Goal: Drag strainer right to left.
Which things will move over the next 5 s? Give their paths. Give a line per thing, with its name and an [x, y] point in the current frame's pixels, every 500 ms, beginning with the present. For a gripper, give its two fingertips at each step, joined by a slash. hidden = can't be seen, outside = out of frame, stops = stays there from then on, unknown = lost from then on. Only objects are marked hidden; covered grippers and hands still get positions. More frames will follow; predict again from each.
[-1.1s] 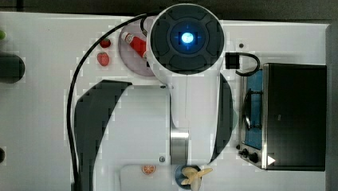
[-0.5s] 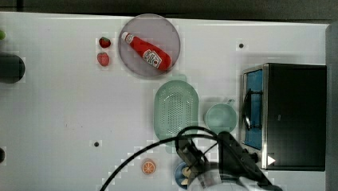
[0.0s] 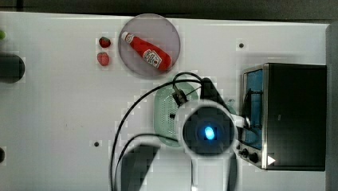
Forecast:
green oval strainer: [176, 113] [176, 113] [176, 113] [176, 113] [172, 113] [156, 112] [134, 119] [109, 121] [96, 119] [79, 118] [60, 118]
gripper: [197, 130]/[181, 103] [180, 133]/[175, 111] [173, 124]/[170, 103] [167, 131]/[165, 110] [156, 125]/[155, 104] [139, 125]/[138, 104] [118, 131]/[119, 110] [94, 133]/[94, 111] [80, 127]/[80, 106] [63, 124]/[65, 102] [48, 131]/[49, 110]

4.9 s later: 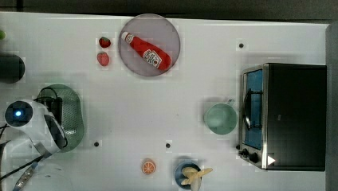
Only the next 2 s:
gripper: [50, 129]/[51, 108] [68, 138]/[67, 116] [80, 108]/[69, 79] [214, 106]/[194, 71] [256, 119]/[236, 88]

